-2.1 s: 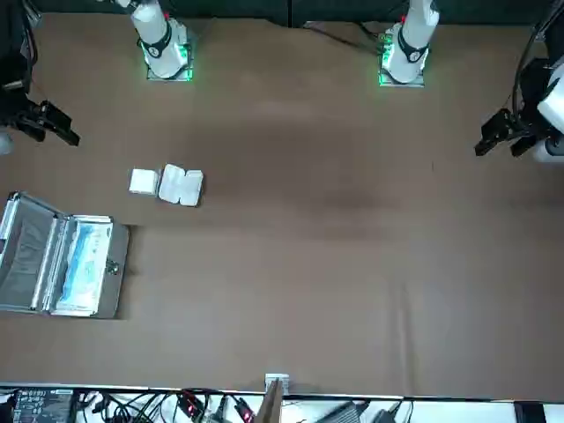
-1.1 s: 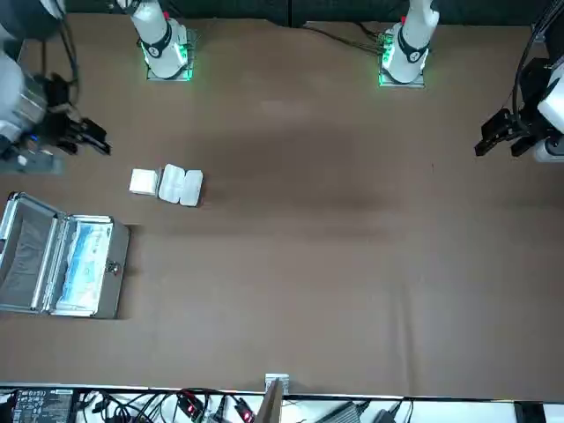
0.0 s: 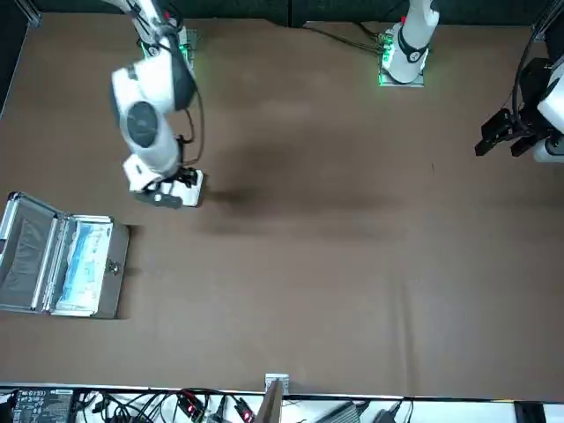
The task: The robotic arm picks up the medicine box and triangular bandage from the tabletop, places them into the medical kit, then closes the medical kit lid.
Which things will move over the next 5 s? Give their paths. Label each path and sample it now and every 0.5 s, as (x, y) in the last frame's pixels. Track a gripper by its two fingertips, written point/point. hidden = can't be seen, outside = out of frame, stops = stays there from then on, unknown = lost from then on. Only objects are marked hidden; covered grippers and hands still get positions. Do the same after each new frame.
white folded triangular bandage: (181, 185) (181, 185) (181, 185) (181, 185) hidden hidden hidden hidden hidden (61, 229) (53, 230)
left gripper: (162, 186)/(193, 183) (178, 182)/(207, 189) (175, 184)/(201, 192) (177, 186)/(198, 192) (171, 182)/(188, 187) (163, 176)/(176, 182) (155, 171)/(164, 176) (129, 185)/(135, 185) (99, 202)/(102, 196) (69, 219)/(70, 208) (58, 224)/(62, 211)

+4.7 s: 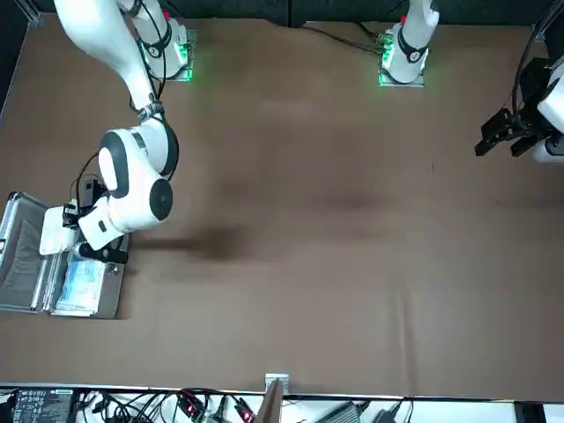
white folded triangular bandage: (61, 229) (49, 230) (45, 229) (45, 230) (48, 233) (51, 236) (53, 237) (53, 238) (54, 238) (58, 239) (68, 239)
left gripper: (63, 222)/(64, 210) (55, 226)/(61, 212) (53, 227)/(61, 214) (55, 228)/(65, 216) (59, 233)/(69, 221) (63, 236)/(73, 225) (65, 238)/(74, 227) stops

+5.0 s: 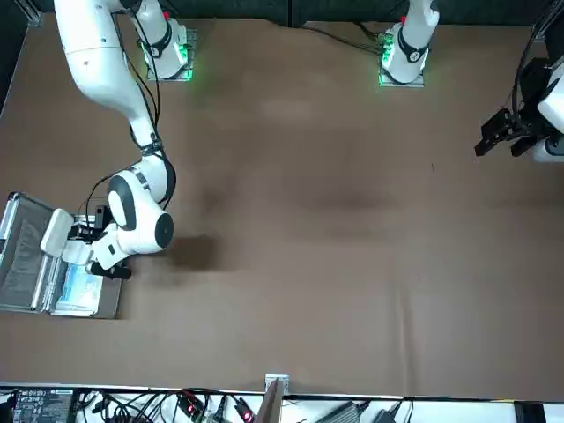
left gripper: (68, 238)/(74, 226) (70, 238)/(70, 218) (97, 218)/(92, 201) (124, 206)/(119, 189) (141, 198)/(139, 182) (144, 194)/(144, 180) (144, 193)/(145, 180) (144, 192)/(146, 182) (143, 192)/(145, 183) (138, 193)/(138, 183) (132, 192)/(132, 180)

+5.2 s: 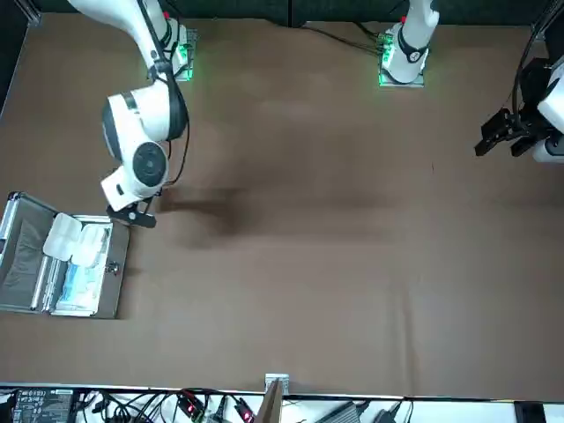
small white medicine box: hidden (121, 204) (77, 210) (54, 256) (47, 275) (43, 278) (40, 278) (42, 279) (47, 279) (51, 280) (54, 284)
left gripper: (130, 190)/(131, 178) (118, 205)/(125, 191) (81, 217)/(88, 201) (56, 257)/(66, 243) (47, 274)/(57, 261) (43, 277)/(53, 265) (41, 277)/(50, 265) (43, 277)/(54, 265) (45, 276)/(54, 265) (48, 278)/(57, 267) (52, 283)/(64, 272)

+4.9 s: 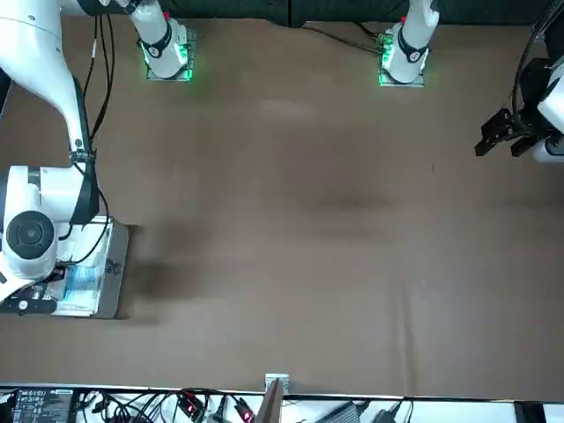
small white medicine box: (52, 284) (62, 284) (71, 284) (72, 283) (72, 283) (72, 283) (72, 283) (72, 283) (72, 283) hidden hidden
silver medical kit with hinged lid: (62, 261) (62, 261) (62, 261) (62, 261) (62, 261) (62, 261) (62, 261) (63, 261) (74, 262) (82, 264) (84, 265)
left gripper: (51, 282)/(62, 271) (58, 288)/(73, 278) (62, 290)/(81, 281) (52, 270)/(72, 266) (29, 253)/(51, 250) (11, 247)/(34, 241) outside (6, 252)/(12, 242) (20, 254)/(28, 248) (29, 255)/(39, 252) (37, 245)/(55, 242)

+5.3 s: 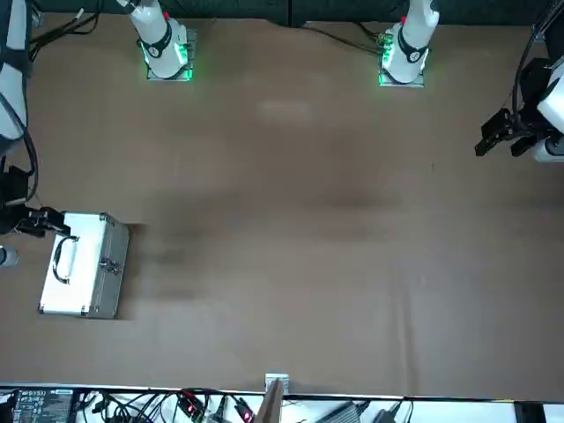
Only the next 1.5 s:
left gripper: (42, 235)/(70, 233) (48, 206)/(86, 203) (46, 169)/(84, 167) (46, 146)/(83, 146)

